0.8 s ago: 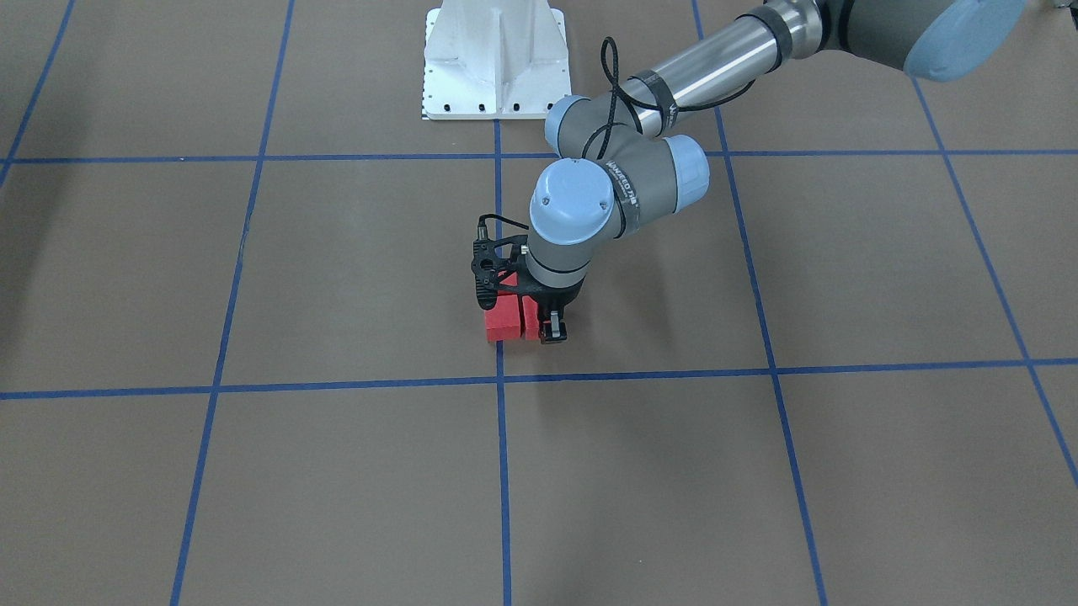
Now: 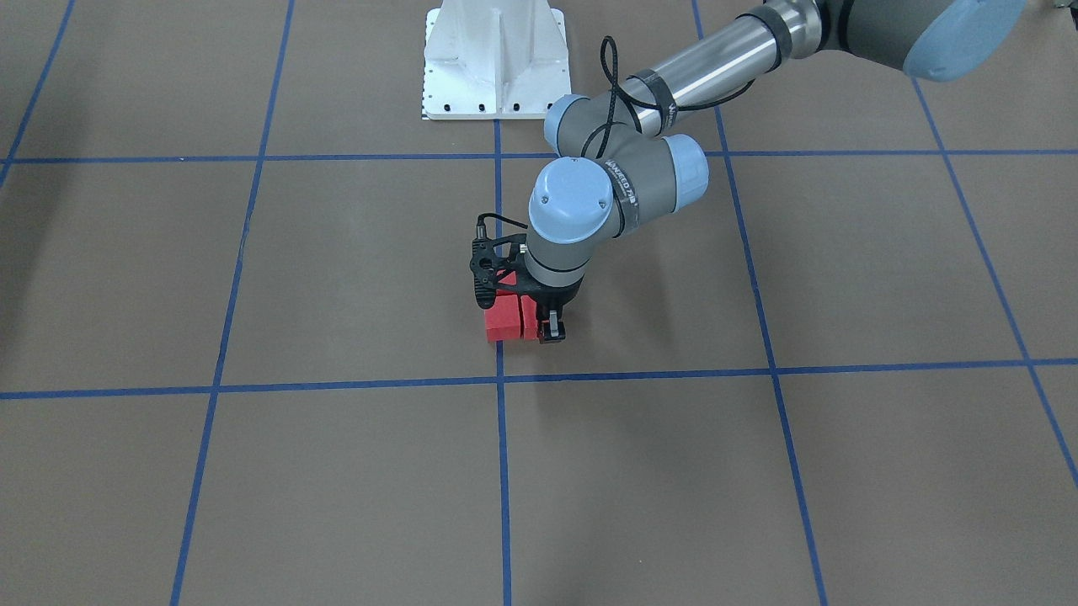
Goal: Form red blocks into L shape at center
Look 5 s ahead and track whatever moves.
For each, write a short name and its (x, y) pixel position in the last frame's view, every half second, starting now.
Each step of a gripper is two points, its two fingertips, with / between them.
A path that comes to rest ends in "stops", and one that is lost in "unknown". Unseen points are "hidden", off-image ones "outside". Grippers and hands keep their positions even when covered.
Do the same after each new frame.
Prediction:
robot's left gripper: (543, 336)/(540, 304) (543, 336)/(540, 304) (541, 334)/(539, 302) (542, 334)/(539, 302) (542, 335)/(539, 301) (542, 341)/(537, 287) (549, 343)/(543, 286) (731, 393)/(701, 333) (1047, 383)/(980, 342) outside outside

